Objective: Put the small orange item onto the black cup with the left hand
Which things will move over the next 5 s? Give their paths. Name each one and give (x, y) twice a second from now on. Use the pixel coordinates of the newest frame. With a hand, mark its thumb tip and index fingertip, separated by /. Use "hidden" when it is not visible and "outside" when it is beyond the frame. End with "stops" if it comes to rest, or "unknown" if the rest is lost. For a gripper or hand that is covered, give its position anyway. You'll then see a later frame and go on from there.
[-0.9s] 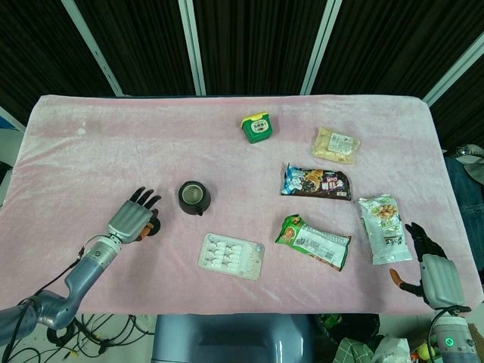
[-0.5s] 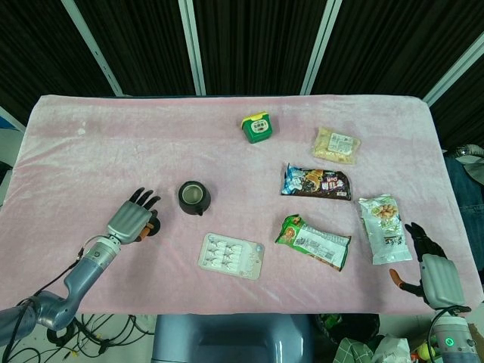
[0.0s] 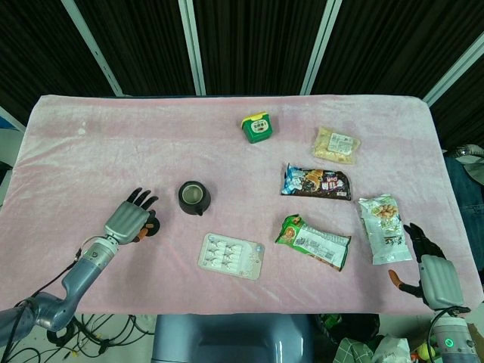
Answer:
black lid with orange knob: (150, 226) (150, 225) (151, 224) (154, 209) (183, 191) (192, 191) stops
left robot hand: (147, 229)/(152, 222) (147, 226)/(152, 222) (149, 224)/(154, 219) (151, 210)/(154, 205) (180, 191)/(183, 186) (189, 190)/(192, 184) (191, 191)/(194, 186) (192, 192)/(195, 186) (192, 193)/(195, 187) (191, 194)/(193, 189) (189, 190)/(199, 159)

